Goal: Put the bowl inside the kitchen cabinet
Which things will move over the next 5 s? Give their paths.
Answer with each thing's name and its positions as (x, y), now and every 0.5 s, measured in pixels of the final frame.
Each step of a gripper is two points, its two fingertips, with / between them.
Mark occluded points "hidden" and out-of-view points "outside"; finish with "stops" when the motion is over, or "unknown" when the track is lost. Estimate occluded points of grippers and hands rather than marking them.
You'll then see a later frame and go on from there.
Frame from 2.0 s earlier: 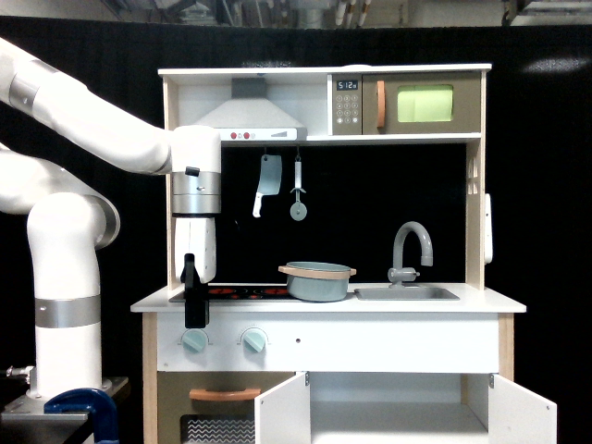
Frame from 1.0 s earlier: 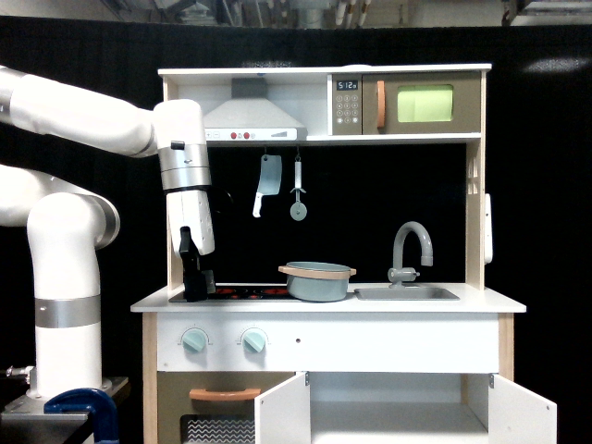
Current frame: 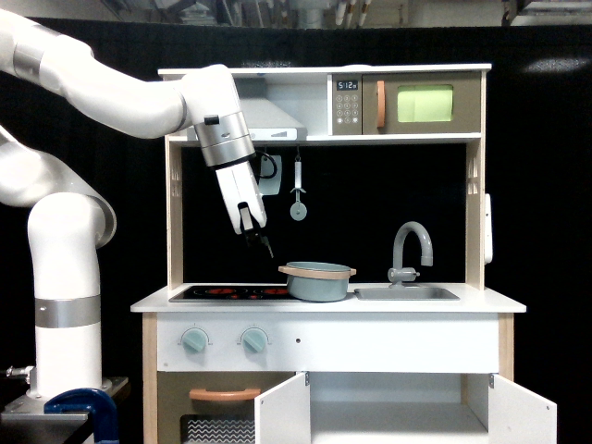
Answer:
gray-green bowl with tan handles: (317, 281) (317, 281) (317, 281) (317, 281) (317, 281) (317, 281) (317, 281) (317, 281) (317, 281) (310, 278) (304, 261)
gripper: (264, 252)/(263, 266) (292, 237)/(300, 254) (301, 241)/(314, 263) (304, 242)/(316, 269) (307, 244)/(320, 273) (312, 246)/(322, 274) (311, 251)/(324, 280) (311, 256)/(324, 284) (319, 275)/(322, 281) (321, 279)/(321, 279) (314, 266)/(314, 266)

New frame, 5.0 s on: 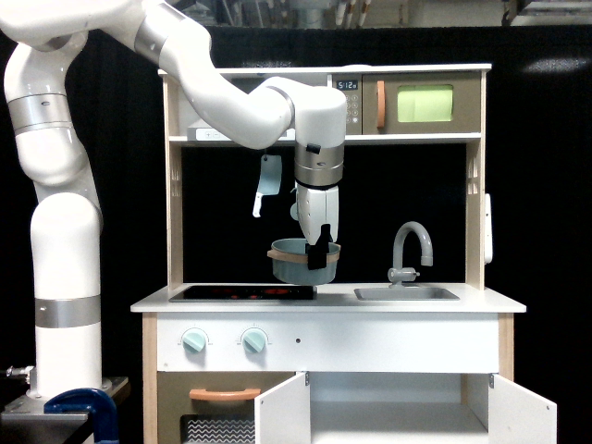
gray-green bowl with tan handles: (304, 261) (286, 275) (270, 323) (311, 372) (344, 395) (377, 418) (377, 415) (376, 416) (375, 418) (373, 425) (373, 425)
gripper: (314, 266)/(314, 266) (295, 281)/(295, 281) (290, 329)/(290, 329) (326, 381)/(326, 381) (363, 429)/(363, 429) (390, 431)/(390, 431) (393, 428)/(393, 428) (392, 427)/(392, 427) (384, 409)/(398, 441) (379, 404)/(397, 442) (374, 403)/(392, 442)

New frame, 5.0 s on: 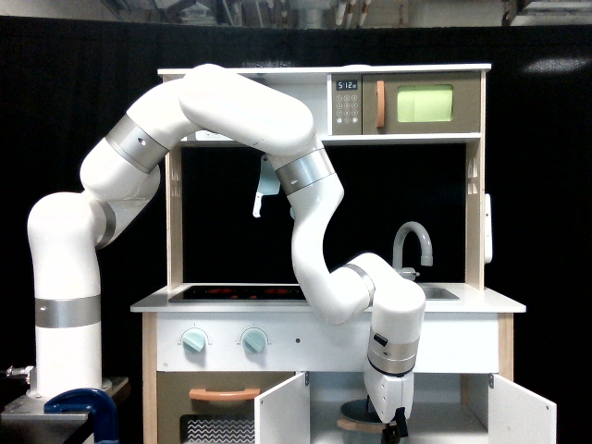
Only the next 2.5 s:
gripper: (374, 403)/(392, 442) (368, 401)/(385, 442) (343, 374)/(360, 417) (294, 335)/(309, 378) (255, 281)/(267, 322) (250, 259)/(261, 298)

